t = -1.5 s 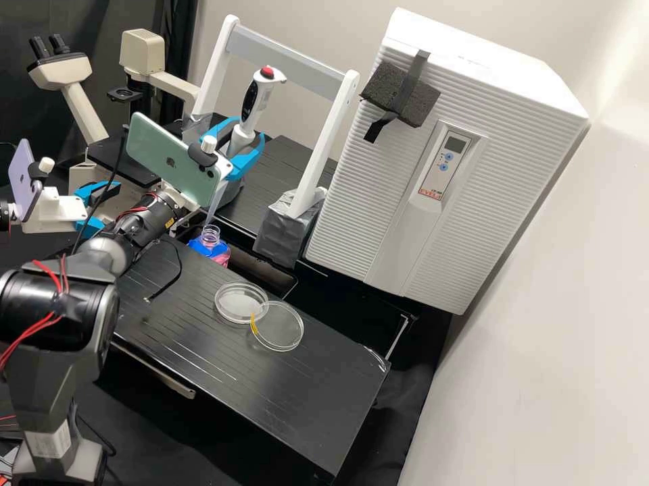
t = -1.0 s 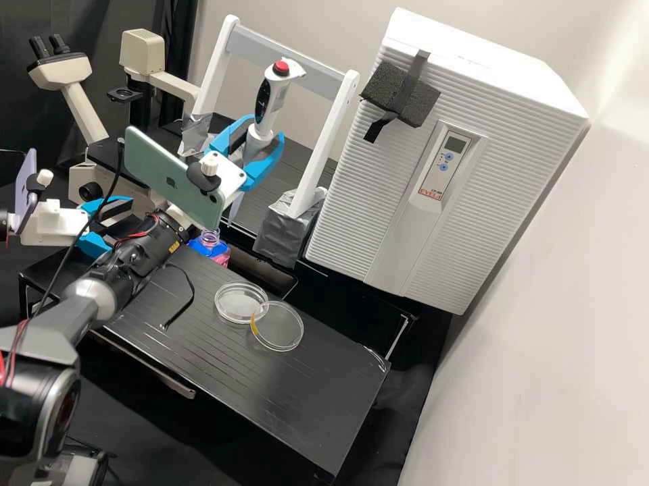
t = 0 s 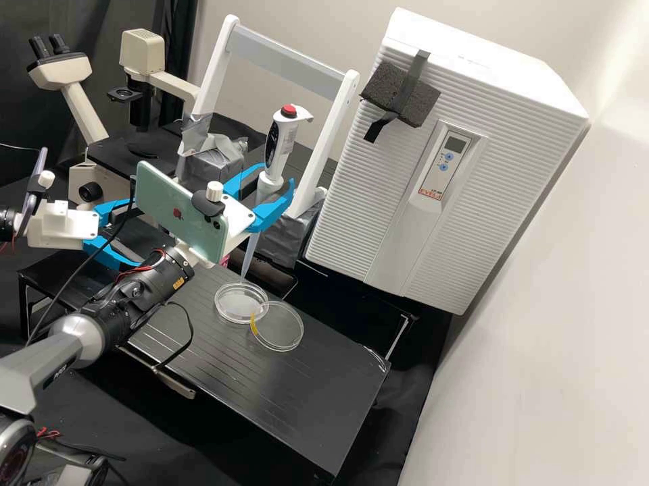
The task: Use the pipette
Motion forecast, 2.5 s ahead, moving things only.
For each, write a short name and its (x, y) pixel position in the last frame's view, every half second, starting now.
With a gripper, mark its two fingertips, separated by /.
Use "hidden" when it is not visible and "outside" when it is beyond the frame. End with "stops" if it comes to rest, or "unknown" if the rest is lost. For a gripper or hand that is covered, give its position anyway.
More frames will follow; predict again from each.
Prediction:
white pipette with red button: (272, 177) (273, 184) (278, 187) (283, 160) (269, 124) (254, 88)
robot's left gripper: (131, 265)/(137, 204) (131, 263)/(137, 205) (132, 264)/(137, 205) (137, 198)/(123, 147) (144, 168)/(127, 118) (136, 113)/(115, 67)
robot's right gripper: (288, 186)/(264, 169) (290, 192)/(267, 175) (294, 198)/(271, 181) (304, 151)/(281, 135) (271, 89)/(246, 77) (271, 83)/(247, 73)

